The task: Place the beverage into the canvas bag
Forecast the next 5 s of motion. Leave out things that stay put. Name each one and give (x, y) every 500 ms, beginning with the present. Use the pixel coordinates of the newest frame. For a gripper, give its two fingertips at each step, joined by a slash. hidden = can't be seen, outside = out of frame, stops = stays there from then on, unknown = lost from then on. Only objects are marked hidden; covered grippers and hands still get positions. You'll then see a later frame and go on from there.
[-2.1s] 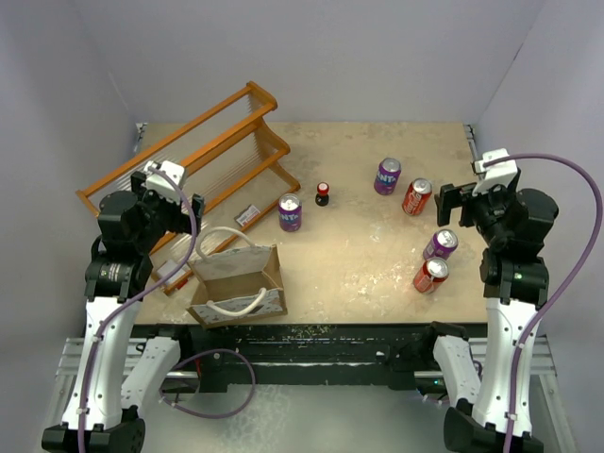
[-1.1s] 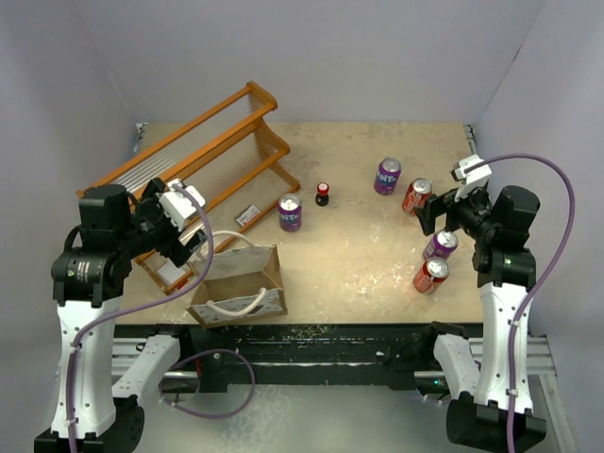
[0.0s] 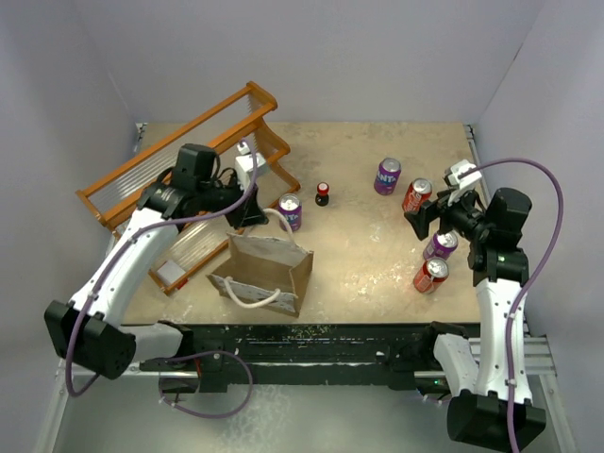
canvas bag with rope handles: (262, 271) (272, 263) (276, 260) stops
purple Fanta can: (290, 212) (290, 212) (290, 212) (290, 212) (290, 212) hidden hidden (302, 182) (307, 182) (298, 210) (290, 241)
robot's left gripper: (268, 218)/(268, 219) (277, 205)/(279, 207) (253, 206)/(270, 231) (227, 194)/(248, 221) (225, 194)/(246, 223) (222, 193)/(243, 222) (218, 198)/(240, 225) (223, 214)/(243, 238) (231, 222)/(249, 245) (229, 228)/(247, 247) (238, 232)/(250, 244)
robot's right gripper: (406, 212)/(437, 193) (395, 208)/(422, 189) (333, 183)/(353, 160) (278, 199)/(294, 174) (277, 214)/(293, 189) (280, 222)/(292, 201) (286, 217)/(296, 199) (295, 181)/(308, 160) (310, 181)/(322, 154) (294, 224)/(293, 195) (290, 250)/(289, 225)

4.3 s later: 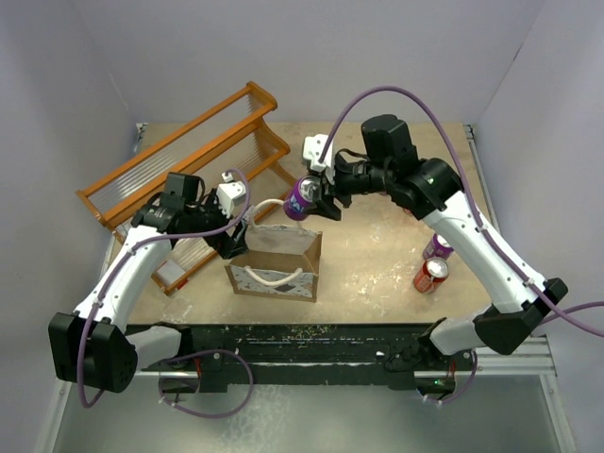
canvas bag with rope handles: (276, 260) (273, 259) (282, 254) (286, 250) (286, 247) (285, 245) (283, 243) (282, 243) (282, 243) (283, 243) (290, 242)
purple Fanta can: (301, 198) (291, 232) (306, 235) (303, 228) (289, 224) (277, 224) (272, 230) (271, 235) (274, 238) (278, 237) (289, 236)
robot's left gripper: (230, 228)/(248, 249) (235, 233)/(247, 246) (247, 225)/(259, 237) (255, 225)/(262, 233) (251, 223)/(263, 235) (254, 230)/(256, 233) (256, 233)/(257, 234) (253, 230)/(257, 236) (244, 224)/(257, 245) (226, 208)/(241, 231) (220, 207)/(233, 229)
robot's right gripper: (302, 208)/(305, 179) (285, 245)/(283, 219) (308, 242)/(309, 216) (303, 234)/(303, 208) (284, 232)/(284, 208) (278, 232)/(279, 207) (272, 240)/(274, 216) (265, 239)/(270, 216) (270, 244)/(275, 222) (276, 243)/(281, 221) (292, 247)/(294, 224)

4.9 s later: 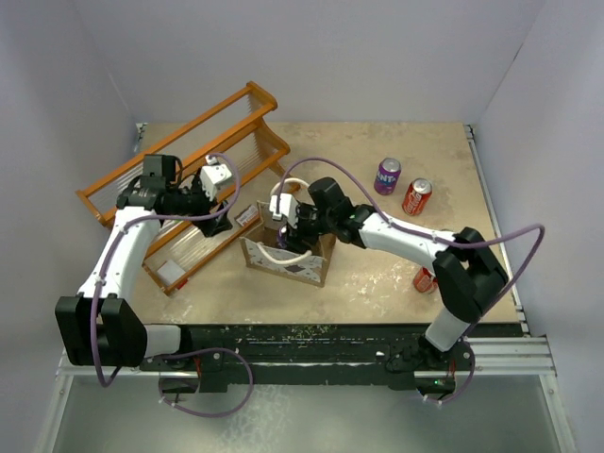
canvas bag with rope handles: (288, 243) (300, 241) (300, 238) (299, 236) (299, 232) stops
purple Fanta can: (287, 236) (301, 235) (293, 232) (283, 229) (284, 228) stops
robot's left gripper: (218, 204)/(232, 226) (246, 210)/(255, 233) (255, 224)/(258, 233) (259, 234)/(261, 240) (261, 237)/(262, 245) (260, 236)/(262, 245) (259, 238)/(261, 248) (258, 227)/(260, 242) (256, 219)/(259, 241) (251, 209)/(258, 235) (248, 205)/(256, 233)
robot's right gripper: (285, 246)/(289, 224) (301, 248)/(302, 225) (283, 235)/(289, 214) (277, 228)/(286, 209) (276, 229)/(286, 210) (273, 226)/(285, 203) (274, 220)/(286, 194) (282, 225)/(287, 196) (300, 214)/(308, 181) (371, 165)/(400, 146) (405, 177)/(435, 167)

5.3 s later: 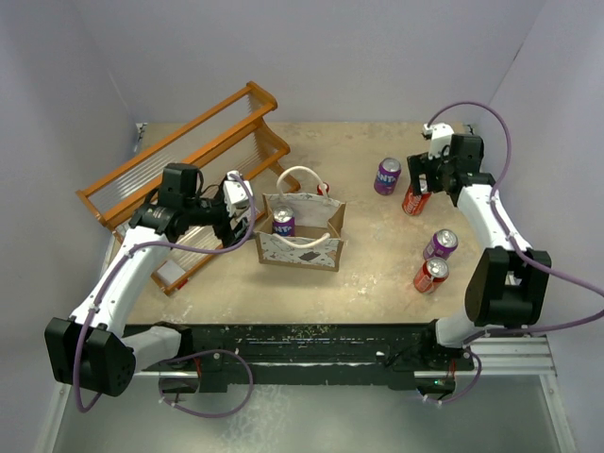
red Coca-Cola can: (416, 196) (416, 196) (417, 197) (418, 197) (417, 196) (372, 176) (331, 192) (304, 212) (299, 225) (304, 227) (309, 224)
robot's left gripper: (247, 207)/(256, 235) (247, 207)/(256, 235) (246, 206)/(256, 235) (246, 206)/(256, 235) (245, 206)/(256, 235) (248, 204)/(260, 227) (257, 205)/(268, 218) (263, 207)/(271, 216) (266, 211)/(271, 216) (268, 213)/(270, 215) (269, 216)/(269, 217)
robot's right gripper: (412, 184)/(442, 175) (408, 188)/(435, 180) (406, 193)/(429, 186) (409, 193)/(429, 187) (411, 193)/(431, 186) (379, 172)/(397, 155) (332, 198)/(341, 174) (303, 217)/(308, 194) (300, 234)/(302, 212) (300, 235)/(304, 213) (304, 227)/(312, 207)

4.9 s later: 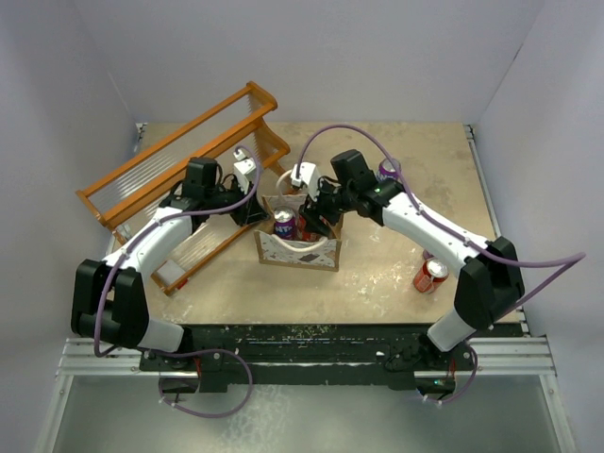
robot's right gripper: (304, 228)/(311, 207) (303, 223)/(312, 203) (303, 229)/(307, 207) (302, 231)/(306, 209) (302, 231)/(305, 209) (301, 230)/(306, 208) (299, 226)/(306, 200) (298, 221)/(304, 192) (302, 222)/(307, 193) (319, 212)/(329, 180) (378, 179)/(405, 161)

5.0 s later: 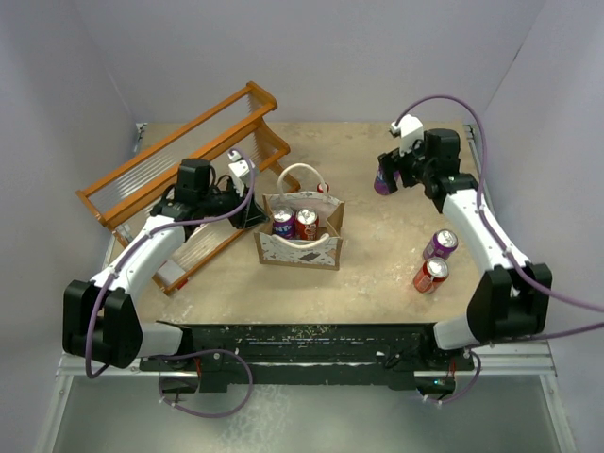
purple Fanta can: (387, 176) (387, 176) (387, 176) (387, 176) (389, 173) (394, 164) (399, 156) (370, 171) (340, 187) (309, 209) (297, 220)
robot's left gripper: (265, 212)/(269, 217) (264, 209)/(269, 216) (264, 209)/(268, 216) (264, 209)/(268, 216) (264, 210)/(268, 216) (263, 209)/(268, 216) (262, 208)/(267, 216) (264, 212)/(267, 230) (293, 237)/(290, 255) (291, 271)/(289, 277) (286, 278)/(283, 287)
robot's right gripper: (383, 176)/(410, 161) (382, 167)/(410, 157) (377, 173)/(402, 164) (376, 176)/(398, 169) (378, 176)/(397, 169) (381, 175)/(400, 167) (390, 156)/(411, 145) (358, 171)/(374, 151) (340, 193)/(349, 170) (315, 214)/(319, 191) (298, 228)/(300, 206)

